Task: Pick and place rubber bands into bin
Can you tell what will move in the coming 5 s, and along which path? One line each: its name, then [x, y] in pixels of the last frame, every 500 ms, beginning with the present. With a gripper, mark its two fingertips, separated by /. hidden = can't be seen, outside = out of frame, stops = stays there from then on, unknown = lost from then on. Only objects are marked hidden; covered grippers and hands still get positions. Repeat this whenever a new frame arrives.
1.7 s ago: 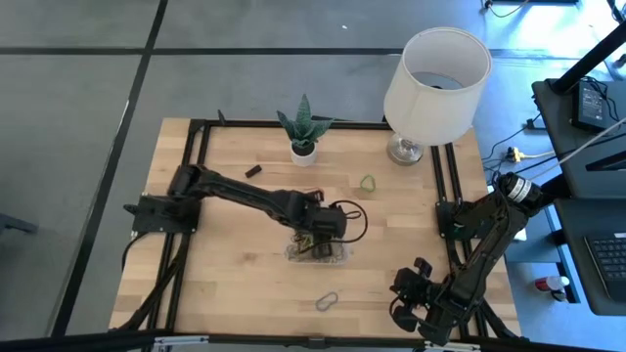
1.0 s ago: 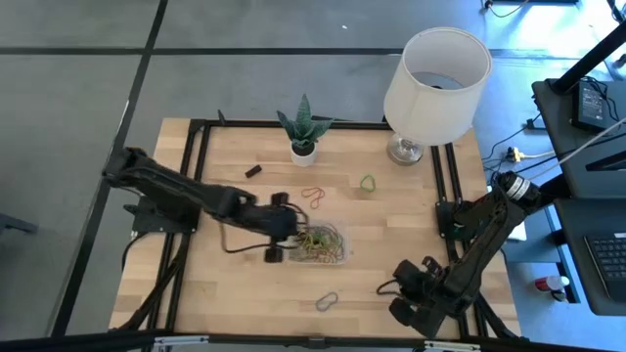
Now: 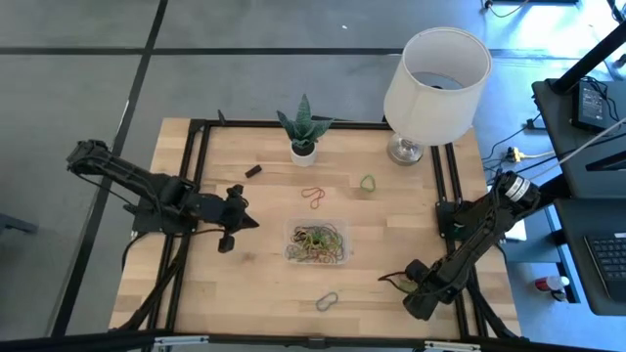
robot's left gripper: [259, 226]/[259, 226] [259, 227]/[259, 227] [259, 223]/[259, 223] [260, 218]/[260, 218] [257, 223]/[257, 223] [256, 223]/[256, 223] [257, 220]/[257, 221] [261, 202]/[261, 208] [256, 167]/[262, 176] [249, 166]/[256, 173] [248, 173]/[255, 180]
robot's right gripper: [428, 297]/[433, 292] [435, 292]/[435, 292] [371, 259]/[371, 259] [326, 242]/[326, 242] [324, 247]/[328, 245] [322, 253]/[327, 249] [341, 267]/[341, 266] [369, 253]/[369, 253] [388, 226]/[388, 226] [388, 217]/[388, 217] [386, 217]/[387, 217]

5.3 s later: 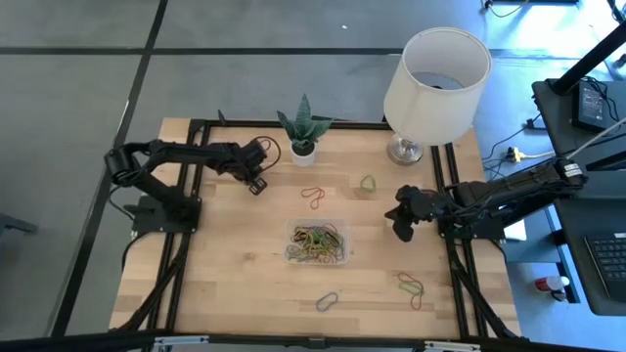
small black bundle: hidden [264, 178] hidden hidden hidden hidden hidden [306, 258] stops
robot's left gripper: [253, 178]/[254, 179] [259, 183]/[259, 183] [281, 212]/[281, 212] [305, 241]/[305, 241] [303, 250]/[304, 254] [303, 247]/[305, 256] [306, 224]/[307, 228] [292, 213]/[292, 213] [273, 199]/[273, 199] [269, 193]/[269, 193] [268, 194]/[268, 194]
robot's right gripper: [385, 217]/[385, 216] [385, 217]/[385, 216] [385, 217]/[385, 216] [385, 217]/[385, 216] [386, 217]/[386, 216] [386, 217]/[386, 216] [385, 217]/[385, 216] [378, 211]/[378, 211] [343, 196]/[343, 196] [306, 195]/[310, 191] [312, 198]/[320, 194]

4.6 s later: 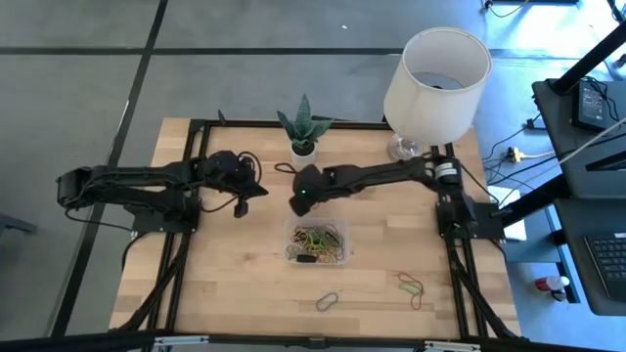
red rubber band: [313, 197] [313, 197] [315, 197] [317, 198] hidden hidden hidden hidden [312, 223] [308, 232] [309, 235]
robot's left gripper: [268, 194]/[268, 194] [268, 194]/[268, 194] [268, 197]/[268, 197] [268, 197]/[268, 197] [268, 197]/[268, 197] [268, 197]/[268, 197] [268, 197]/[268, 197] [270, 199]/[270, 199] [269, 212]/[269, 212] [266, 236]/[266, 236] [272, 251]/[272, 251]
robot's right gripper: [304, 196]/[310, 192] [314, 198]/[321, 195] [321, 191]/[321, 191] [319, 186]/[320, 185] [320, 192]/[325, 190] [327, 194]/[329, 193] [326, 184]/[326, 184] [328, 182]/[328, 182] [319, 220]/[319, 220] [316, 241]/[316, 240] [319, 249]/[323, 243]

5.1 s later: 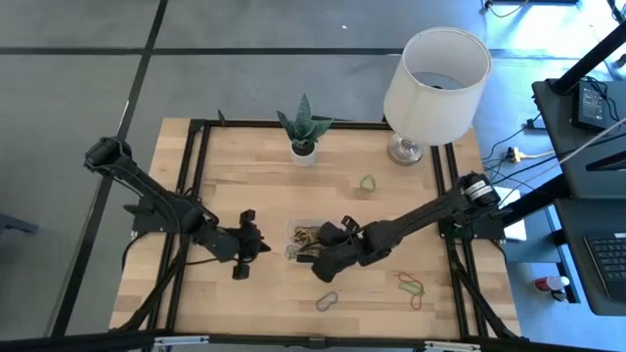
robot's left gripper: [271, 250]/[271, 250] [275, 235]/[275, 235] [274, 240]/[274, 240] [268, 252]/[268, 252] stops
robot's right gripper: [319, 250]/[323, 243] [316, 246]/[321, 238] [322, 246]/[328, 240] [322, 252]/[326, 246] [318, 251]/[328, 238] [319, 251]/[330, 239] [317, 250]/[325, 242] [343, 256]/[346, 252] [385, 277]/[388, 275] [404, 294]/[408, 290] [409, 293]/[413, 289]

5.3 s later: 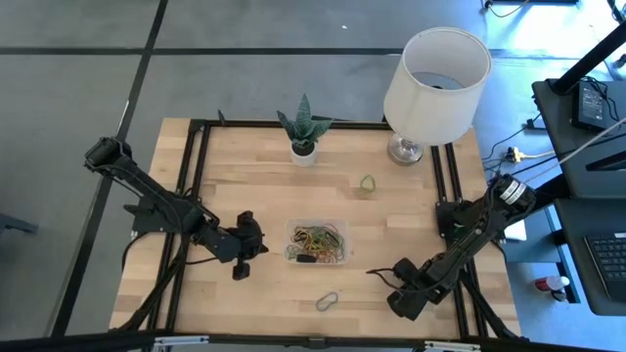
long green rubber band: hidden hidden hidden [300, 257] hidden hidden hidden [297, 245] stops
robot's left gripper: [268, 251]/[268, 251] [268, 251]/[268, 251] [266, 244]/[266, 244] [254, 224]/[254, 224] [245, 222]/[245, 222] [242, 228]/[242, 228] [242, 228]/[242, 228] [242, 228]/[242, 228] [250, 230]/[250, 230] [265, 235]/[265, 235] [272, 227]/[272, 227]
robot's right gripper: [411, 297]/[415, 294] [407, 291]/[407, 291] [391, 291]/[391, 291] [332, 279]/[332, 279] [289, 244]/[289, 244] [293, 245]/[296, 244] [298, 242]/[306, 239] [320, 245]/[321, 244] [337, 258]/[337, 258] [358, 268]/[358, 268] [390, 244]/[390, 244]

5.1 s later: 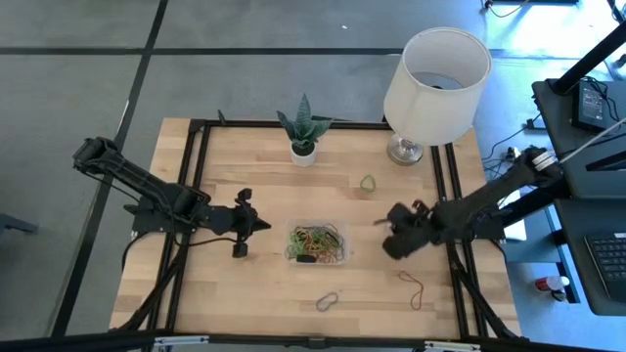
round green rubber band: [368, 183] [368, 183] hidden hidden [371, 204] [353, 220] [309, 242] [302, 249] [303, 251] [306, 252] [308, 252]
robot's left gripper: [271, 227]/[271, 227] [271, 221]/[271, 221] [269, 208]/[269, 208] [270, 209]/[270, 209] [270, 209]/[270, 209] [269, 208]/[269, 208] [265, 213]/[265, 213] [257, 224]/[257, 224] [255, 232]/[255, 232] [255, 238]/[255, 238] [274, 259]/[274, 259]
robot's right gripper: [391, 231]/[391, 231] [376, 205]/[379, 203] [363, 194]/[370, 190] [367, 196]/[370, 195] [368, 206]/[368, 206] [354, 220]/[354, 220] [310, 241]/[310, 241] [306, 251]/[308, 250] [306, 253]/[312, 248] [337, 267]/[338, 266] [380, 278]/[380, 278]

